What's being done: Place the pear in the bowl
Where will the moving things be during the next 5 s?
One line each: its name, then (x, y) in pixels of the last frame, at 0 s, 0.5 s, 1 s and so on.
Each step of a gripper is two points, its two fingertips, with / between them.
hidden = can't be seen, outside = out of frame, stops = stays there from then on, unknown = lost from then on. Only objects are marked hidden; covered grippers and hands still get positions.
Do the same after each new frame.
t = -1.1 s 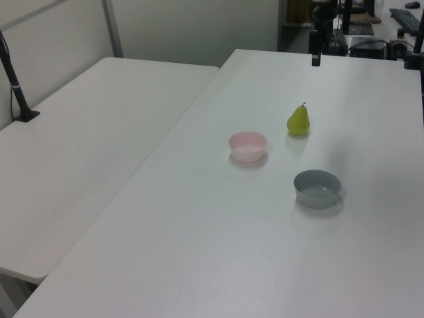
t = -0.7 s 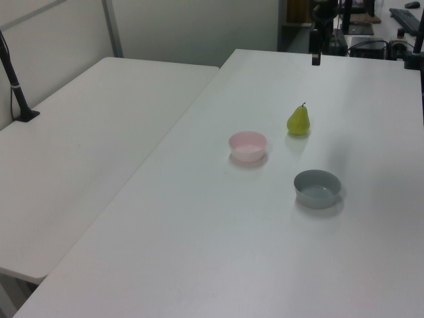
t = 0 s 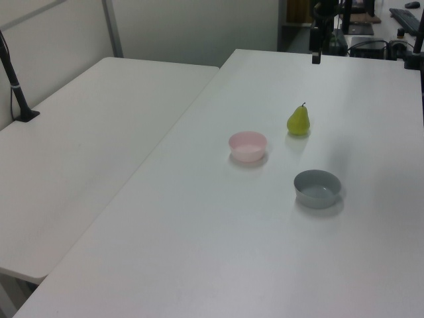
green pear: (299, 121) (299, 121) (299, 121) (299, 121) (297, 118) (292, 95) (276, 105) (255, 126) (248, 140) stops
gripper: (325, 51)/(316, 64) (313, 70)/(304, 83) (305, 96)/(299, 111) (305, 113)/(301, 129) (303, 113)/(300, 126) (298, 91)/(294, 104) (284, 101)/(279, 114) (260, 124)/(252, 137) (257, 134)/(250, 150) (254, 111)/(245, 127) (292, 75)/(281, 89)

